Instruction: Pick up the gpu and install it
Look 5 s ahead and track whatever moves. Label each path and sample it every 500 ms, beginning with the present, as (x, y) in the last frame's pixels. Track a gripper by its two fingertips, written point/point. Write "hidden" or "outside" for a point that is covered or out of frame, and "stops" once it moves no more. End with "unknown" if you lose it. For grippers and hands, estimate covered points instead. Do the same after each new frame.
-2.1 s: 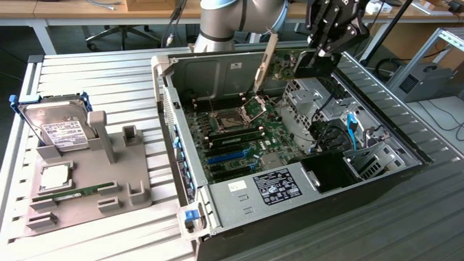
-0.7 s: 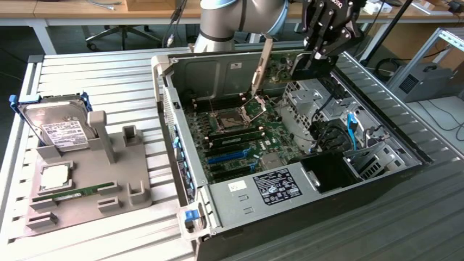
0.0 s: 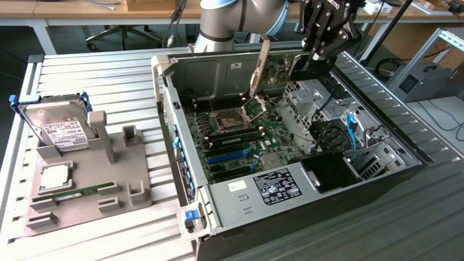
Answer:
green graphics card with black cooler: (292, 68) (292, 69) (292, 70) (291, 70) (291, 71) (290, 71) (287, 72) (285, 73) (282, 74) stops
gripper: (304, 58)/(309, 64) (304, 60)/(308, 66) (303, 60)/(308, 66) (303, 61)/(308, 67) (303, 61)/(307, 68) (302, 62)/(307, 68) (299, 63)/(304, 69) (298, 64)/(302, 70) (296, 64)/(300, 71) stops

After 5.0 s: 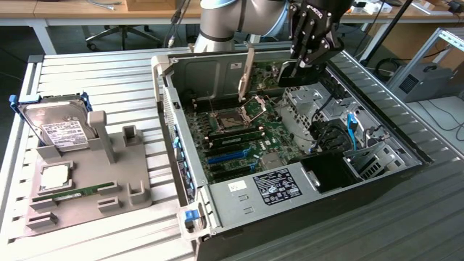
green graphics card with black cooler: (280, 75) (278, 79) (277, 81) (276, 83) (275, 84) (273, 84) (272, 85) stops
gripper: (293, 66)/(297, 72) (291, 69)/(295, 75) (290, 72)/(294, 78) (289, 75)/(293, 81) (288, 75)/(292, 81) (286, 75)/(290, 81) (285, 75)/(288, 81) stops

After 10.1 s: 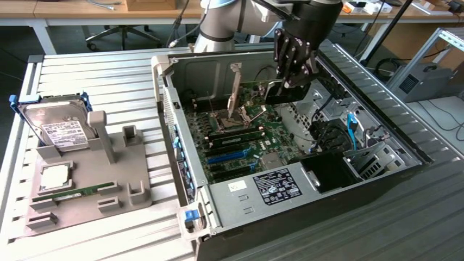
green graphics card with black cooler: (268, 94) (266, 94) (264, 95) (262, 96) (259, 97) (258, 98) (257, 100) (257, 101) stops
gripper: (279, 84)/(283, 91) (278, 85)/(282, 91) (275, 85)/(279, 91) (272, 86)/(276, 92) (270, 86)/(274, 92) (269, 88)/(272, 94) (268, 90)/(271, 96) (267, 92)/(270, 98) (267, 92)/(270, 98) (266, 94)/(270, 100) (266, 95)/(269, 102)

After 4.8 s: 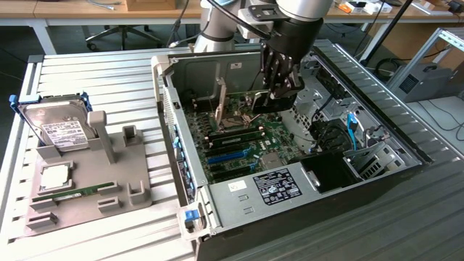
green graphics card with black cooler: (256, 104) (256, 105) (255, 106) (255, 107) (254, 108) (253, 110) (253, 112) (252, 114) (251, 116) stops
gripper: (266, 95)/(269, 101) (266, 96)/(269, 102) (265, 97)/(268, 103) (265, 97)/(268, 104) (265, 99)/(268, 105) (264, 100)/(267, 107) (264, 102)/(267, 108) (263, 104)/(266, 111) (262, 107)/(265, 113) stops

